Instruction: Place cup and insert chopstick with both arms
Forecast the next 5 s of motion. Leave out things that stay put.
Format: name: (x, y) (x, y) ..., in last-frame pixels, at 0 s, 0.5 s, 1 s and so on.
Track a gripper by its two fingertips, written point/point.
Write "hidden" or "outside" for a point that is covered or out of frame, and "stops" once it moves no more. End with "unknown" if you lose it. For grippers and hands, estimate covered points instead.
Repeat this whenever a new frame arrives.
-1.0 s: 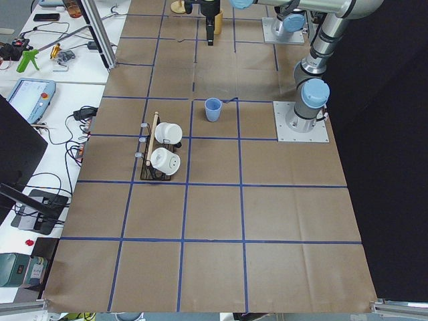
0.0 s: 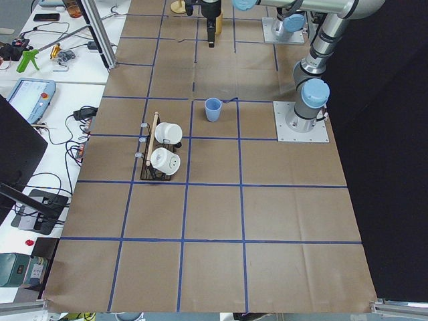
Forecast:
light blue cup: (213, 110) (213, 110) (213, 110) (213, 110) (213, 110) (208, 101) (201, 88) (192, 66) (194, 61) stops
right gripper: (211, 47)/(211, 45) (212, 63)/(212, 60) (212, 82)/(212, 79) (211, 98)/(211, 94) (211, 103)/(211, 100) (207, 96)/(207, 93) (201, 81)/(201, 78) (192, 59)/(192, 57) (193, 54)/(193, 52) (195, 51)/(195, 49) (193, 50)/(193, 47)

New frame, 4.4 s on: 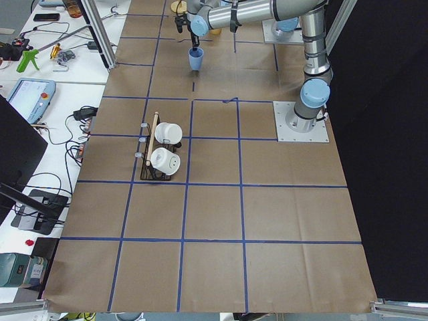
pink chopstick: hidden hidden hidden hidden hidden hidden (192, 36) (191, 41) (189, 45) (189, 48) (189, 49)
right gripper: (195, 51)/(195, 49) (194, 50)/(194, 48) (192, 49)/(192, 46) (191, 48)/(191, 44) (197, 48)/(197, 45) (202, 50)/(202, 46) (205, 51)/(205, 47) (204, 51)/(204, 47) (202, 51)/(202, 47) (202, 51)/(202, 47) (207, 50)/(207, 47)
left gripper: outside outside outside outside outside outside (182, 21)/(184, 21) (181, 25)/(183, 25) (179, 30)/(182, 30) (177, 29)/(182, 29) outside

